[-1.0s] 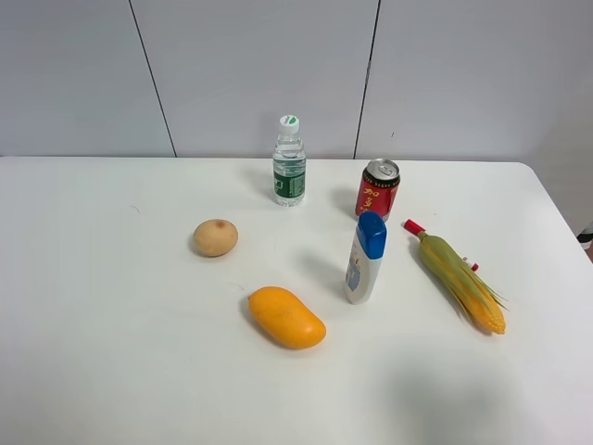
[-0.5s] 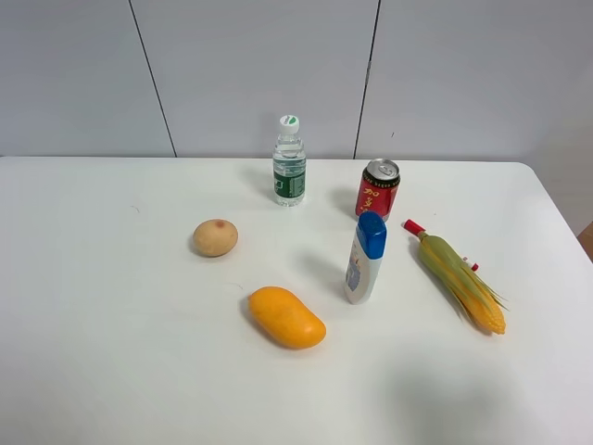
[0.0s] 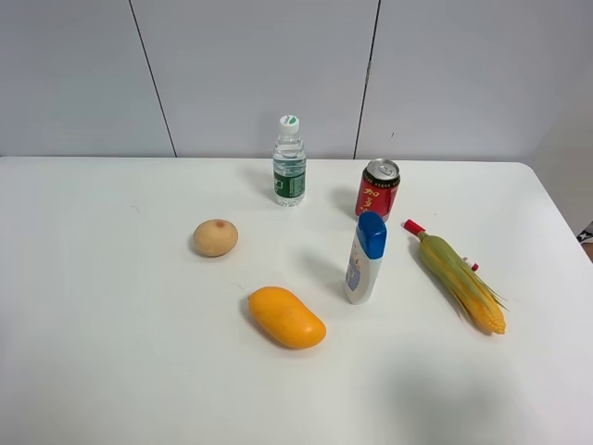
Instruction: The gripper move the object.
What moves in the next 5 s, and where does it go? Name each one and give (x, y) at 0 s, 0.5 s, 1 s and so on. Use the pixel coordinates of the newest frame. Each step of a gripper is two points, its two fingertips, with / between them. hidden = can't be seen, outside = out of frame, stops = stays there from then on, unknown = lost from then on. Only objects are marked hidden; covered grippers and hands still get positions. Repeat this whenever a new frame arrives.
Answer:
round tan potato: (215, 237) (215, 237) (215, 237) (215, 237) (215, 237) (213, 237) (216, 226) (244, 209) (300, 212) (323, 219) (325, 228)
black robot gripper: outside (126, 227)/(111, 211) (197, 230)/(189, 211) (220, 232)/(214, 214) (231, 233)/(224, 214) (232, 236)/(224, 221) (236, 220)/(226, 209) (264, 205)/(253, 193) (321, 213)/(308, 198) (344, 223)/(330, 206) (349, 189)/(339, 171)

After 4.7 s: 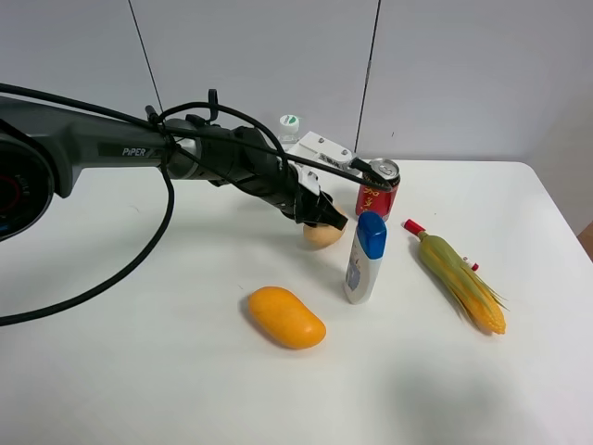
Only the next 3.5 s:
black robot gripper: (345, 225)/(332, 208) (352, 160)/(345, 142) (322, 121)/(309, 100) outside outside outside outside outside

